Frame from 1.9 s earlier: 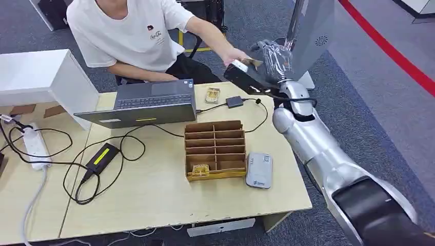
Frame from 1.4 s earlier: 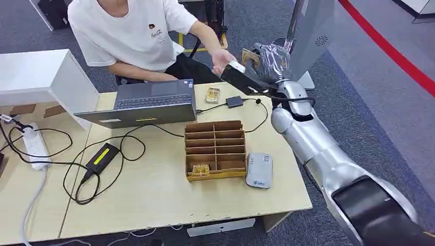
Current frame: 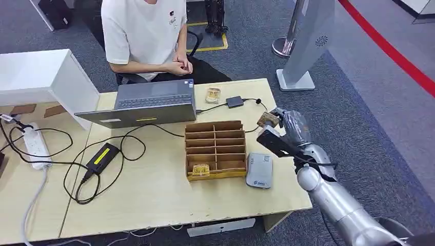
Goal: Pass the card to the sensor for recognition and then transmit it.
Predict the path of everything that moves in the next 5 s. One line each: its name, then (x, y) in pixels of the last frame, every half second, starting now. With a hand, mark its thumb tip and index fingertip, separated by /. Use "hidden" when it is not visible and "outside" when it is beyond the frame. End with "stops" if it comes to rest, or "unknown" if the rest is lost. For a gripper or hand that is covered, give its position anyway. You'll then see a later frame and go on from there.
yellow printed card: (268, 120) (266, 137) (264, 153) (263, 152) (262, 124) (257, 98) (234, 81) (215, 69) (217, 80) (216, 87) (214, 91)
robot hand: (269, 125)/(271, 113) (267, 142)/(269, 129) (265, 159)/(267, 145) (263, 157)/(265, 144) (262, 128)/(265, 115) (257, 101)/(259, 89) (232, 85)/(232, 71) (214, 75)/(213, 56) (221, 92)/(226, 49) (232, 114)/(241, 64) (244, 143)/(250, 97)
human hand on the right: (186, 67)/(186, 73) (186, 66)/(186, 73) (185, 66)/(186, 73) (192, 67)/(191, 74) (210, 69)/(206, 77) (224, 70)/(217, 78) (219, 67)/(215, 76) (215, 67)/(215, 76) (214, 78)/(221, 81) (207, 78)/(215, 81) (191, 69)/(196, 73)
human hand on the left: (184, 64)/(189, 72) (183, 64)/(188, 72) (182, 64)/(188, 72) (182, 65)/(187, 73) (182, 70)/(187, 76) (181, 73)/(186, 78) (180, 73)/(185, 78) (180, 73)/(184, 77) (180, 73)/(185, 77) (180, 70)/(185, 76) (182, 65)/(186, 72)

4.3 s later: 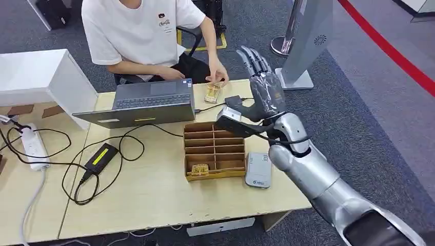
robot hand: (227, 102)/(237, 50) (239, 131)/(247, 84) (247, 159)/(252, 116) (239, 184)/(238, 142) (226, 195)/(225, 153) (222, 194)/(222, 152) (226, 187)/(224, 148) (232, 184)/(231, 146) (236, 183)/(238, 145) (229, 192)/(229, 154) (223, 196)/(223, 156)
human hand on the right: (213, 82)/(222, 84) (197, 72)/(203, 76) (185, 66)/(188, 71) (186, 67)/(187, 73) stops
human hand on the left: (179, 72)/(184, 77) (181, 67)/(186, 73) (182, 63)/(187, 70) stops

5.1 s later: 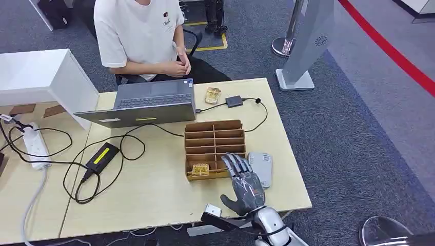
robot hand: (222, 196)/(222, 156) (220, 190)/(221, 150) (219, 183)/(220, 143) (221, 178)/(222, 139) (222, 185)/(223, 146) (224, 189)/(226, 150) (227, 191)/(229, 152) (228, 190)/(230, 152) stops

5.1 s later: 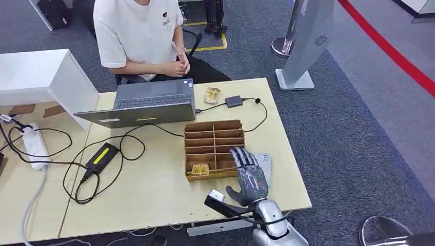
yellow printed card: hidden hidden hidden hidden (229, 169) (231, 166) (234, 153) (231, 131) (229, 99) (225, 74) (220, 73)
robot hand: (227, 187)/(230, 149) (226, 185)/(230, 147) (226, 184)/(230, 147) (231, 172)/(230, 162) (232, 170)/(233, 163) (234, 168)/(235, 160) (238, 155)/(237, 145) (237, 135)/(237, 123) (234, 103)/(236, 90) (229, 77)/(230, 66) (226, 83)/(229, 63)
human hand on the right: (185, 66)/(186, 73) (185, 66)/(186, 73) (185, 67)/(186, 74) (185, 67)/(186, 74) (185, 67)/(186, 74) (185, 67)/(186, 74) (188, 68)/(190, 77) (204, 71)/(212, 86) (219, 81)/(228, 95) (216, 76)/(229, 86) (214, 79)/(229, 88)
human hand on the left: (181, 63)/(186, 70) (181, 63)/(186, 70) (181, 64)/(186, 71) (181, 64)/(186, 71) (181, 64)/(186, 71) (181, 64)/(186, 71) (181, 65)/(186, 72) (181, 70)/(186, 76) stops

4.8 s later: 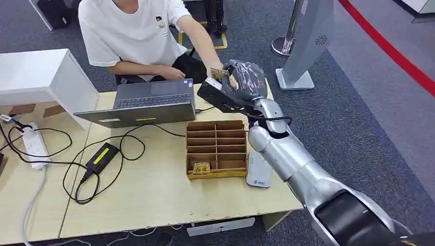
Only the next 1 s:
yellow printed card: (220, 73) hidden (214, 97)
robot hand: (225, 77)/(225, 67) (228, 91)/(235, 56) (284, 104)/(301, 63)
human hand on the right: (215, 75)/(234, 86) (212, 84)/(222, 91) (211, 92)/(218, 96)

